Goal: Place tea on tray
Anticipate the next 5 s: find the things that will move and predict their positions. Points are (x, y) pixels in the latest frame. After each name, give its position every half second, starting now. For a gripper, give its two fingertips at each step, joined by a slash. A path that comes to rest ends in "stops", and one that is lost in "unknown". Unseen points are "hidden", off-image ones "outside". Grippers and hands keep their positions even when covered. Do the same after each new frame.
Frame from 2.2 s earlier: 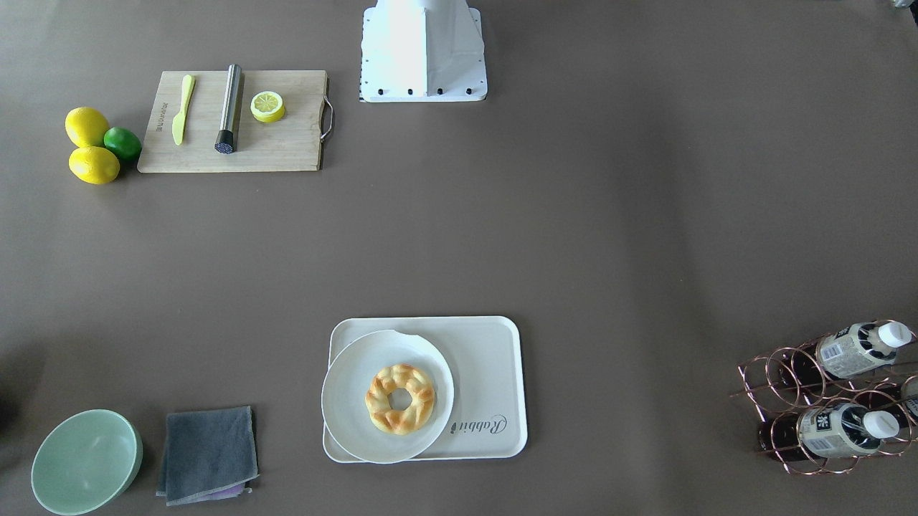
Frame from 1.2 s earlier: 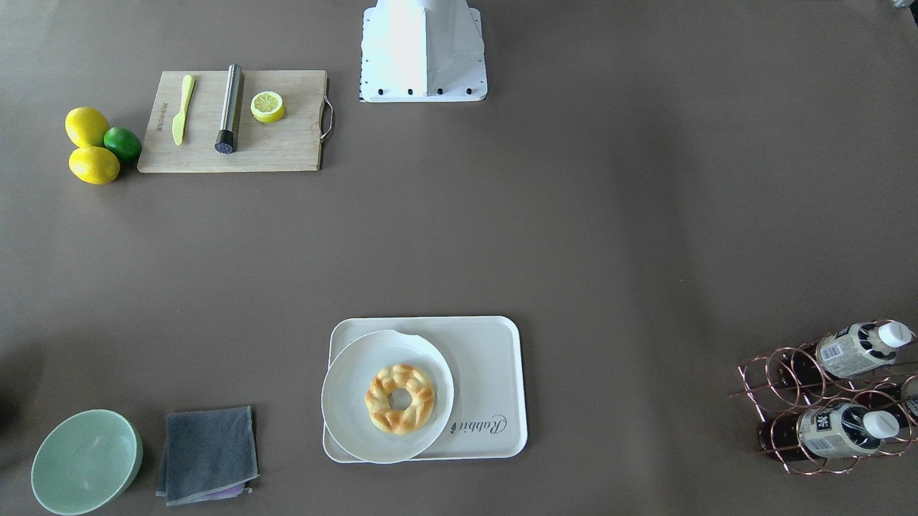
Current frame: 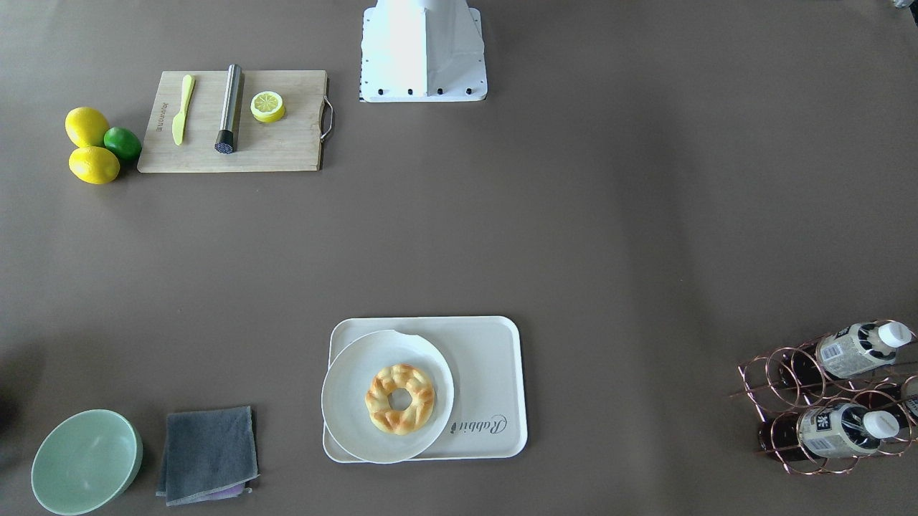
robot's left gripper: outside outside outside outside outside outside outside/(886, 237) outside/(869, 292) outside/(879, 313) outside/(866, 324) (909, 333)/(871, 332)

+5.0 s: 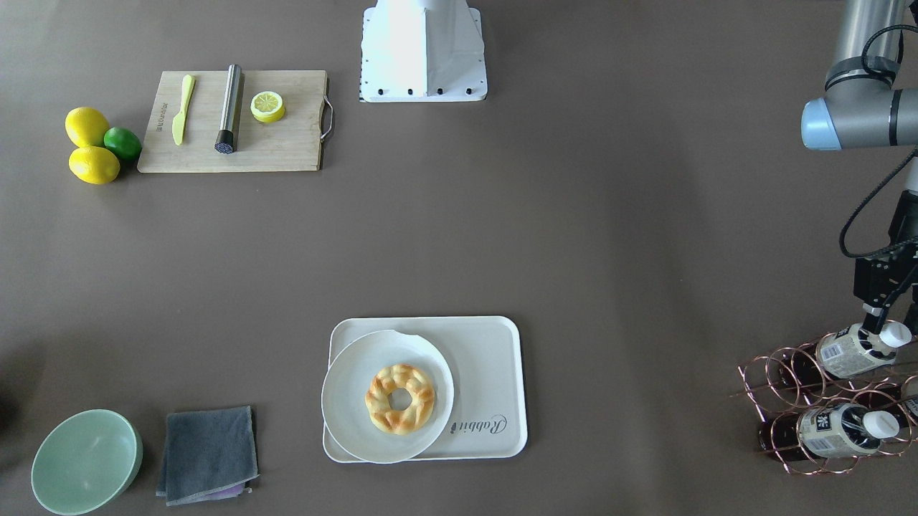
tea bottle with white cap: (845, 354) (845, 356) (846, 354) (855, 331) (865, 307) (796, 284) (617, 260) (505, 241) (454, 224) (433, 216) (428, 212)
robot's left gripper: (910, 333)/(870, 332) (907, 338)/(871, 337) (899, 344)/(876, 343) outside/(905, 336) outside (894, 266)/(867, 264) (619, 235)/(593, 235) (525, 205)/(499, 205) (463, 186)/(439, 184) (449, 183)/(425, 182) (438, 176)/(416, 174)

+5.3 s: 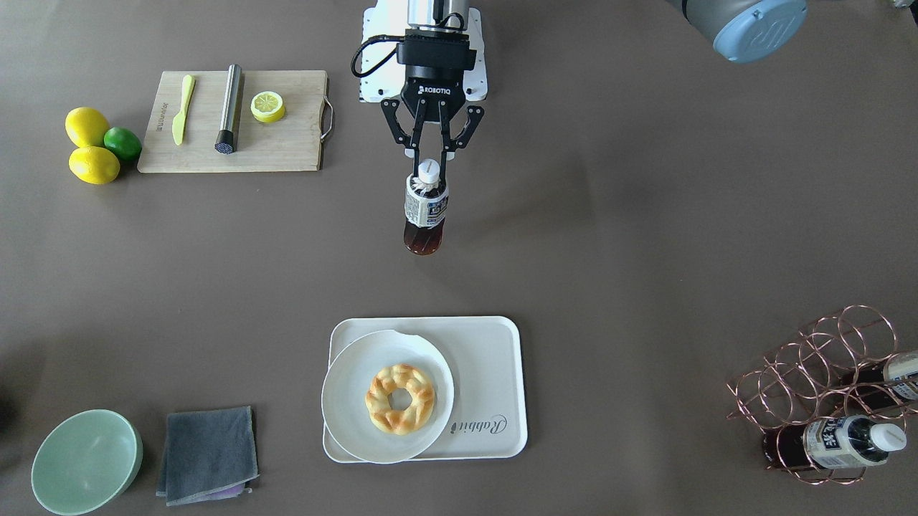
robot's left gripper: (438, 175)/(416, 173) (437, 173)/(415, 171) (438, 174)/(416, 172) (438, 174)/(416, 172) (440, 176)/(419, 174) (452, 173)/(405, 168) (451, 160)/(391, 150) (479, 165)/(414, 149) (587, 204)/(518, 185) (712, 247)/(640, 229) (819, 233)/(755, 216)

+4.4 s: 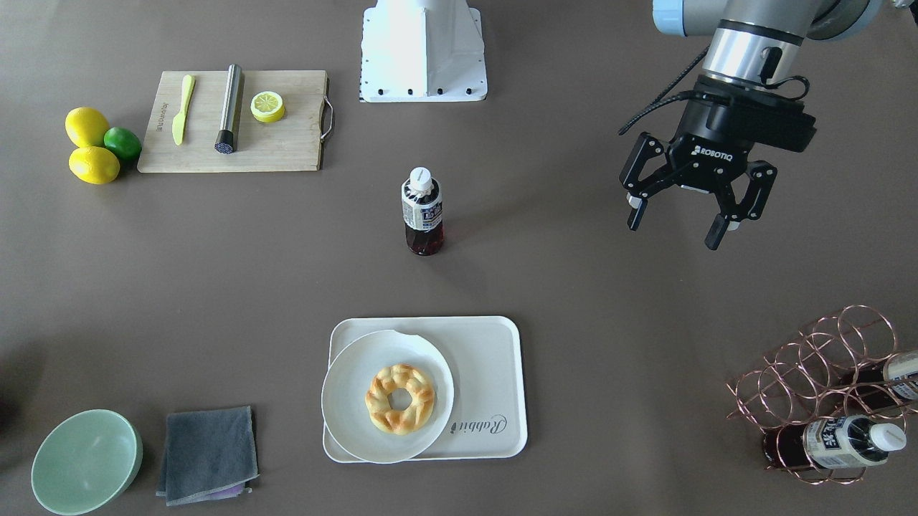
robot's left gripper: (704, 246)/(632, 228) (804, 236)/(740, 219) outside/(854, 196) outside/(917, 186) outside outside outside outside outside outside outside
robot's right gripper: outside outside outside (105, 217)/(33, 227) (267, 200)/(203, 214) (357, 164)/(292, 173) (399, 152)/(335, 160) (420, 163)/(358, 169) (441, 170)/(381, 177) (439, 176)/(392, 181) (432, 177)/(405, 181)

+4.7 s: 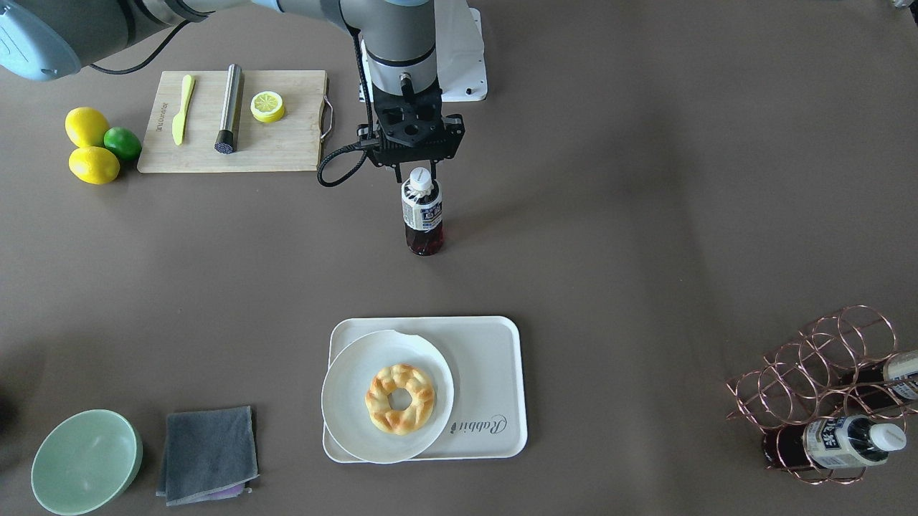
tea bottle with white cap: (423, 214) (423, 216) (423, 218) (431, 233) (457, 280) (476, 321) (487, 355) (493, 370) stops
robot's right gripper: (438, 176)/(396, 181) (429, 179)/(406, 182) (427, 180)/(407, 183) (431, 186)/(409, 188) (466, 235)/(441, 236) (490, 307)/(465, 309) (497, 350)/(473, 352) (513, 351)/(489, 354) (516, 351)/(493, 353) (524, 351)/(483, 355) (546, 326)/(474, 334)

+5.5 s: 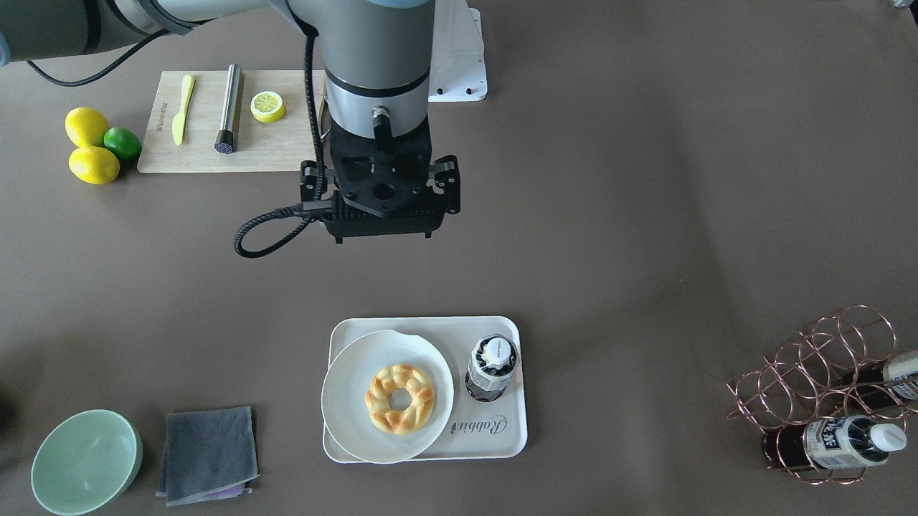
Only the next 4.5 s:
robot's right gripper: (427, 237)/(346, 242) (203, 232)/(113, 245) outside outside outside outside outside stops

